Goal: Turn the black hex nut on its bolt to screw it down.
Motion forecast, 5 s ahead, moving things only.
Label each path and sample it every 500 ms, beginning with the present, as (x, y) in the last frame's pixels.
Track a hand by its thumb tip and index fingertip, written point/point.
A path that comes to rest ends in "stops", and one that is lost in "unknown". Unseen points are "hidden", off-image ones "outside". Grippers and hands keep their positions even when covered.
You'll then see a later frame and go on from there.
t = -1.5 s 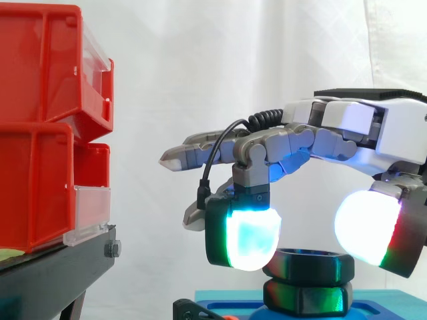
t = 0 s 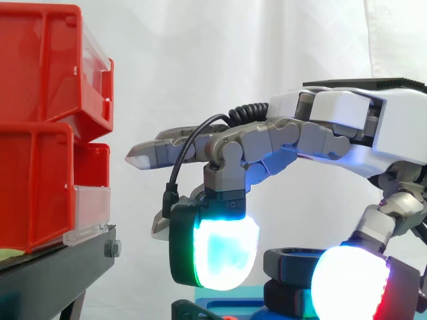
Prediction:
robot hand with glowing fingertips: (329, 306)/(234, 279) (333, 282)/(215, 244) (350, 276)/(210, 238) (352, 281)/(225, 245) (354, 286)/(236, 262) (360, 295)/(240, 267) (360, 295)/(242, 266) (362, 303)/(242, 271) (364, 315)/(242, 279) (360, 295)/(236, 262) (366, 261)/(245, 235)

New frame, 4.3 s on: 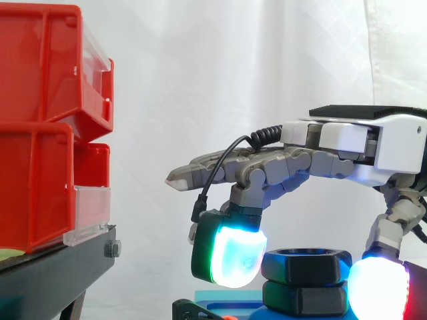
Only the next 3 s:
robot hand with glowing fingertips: (363, 314)/(242, 277) (356, 267)/(228, 240) (380, 253)/(271, 227) (403, 238)/(314, 214) (426, 223)/(357, 201) (426, 209)/(358, 186) (426, 203)/(359, 174)

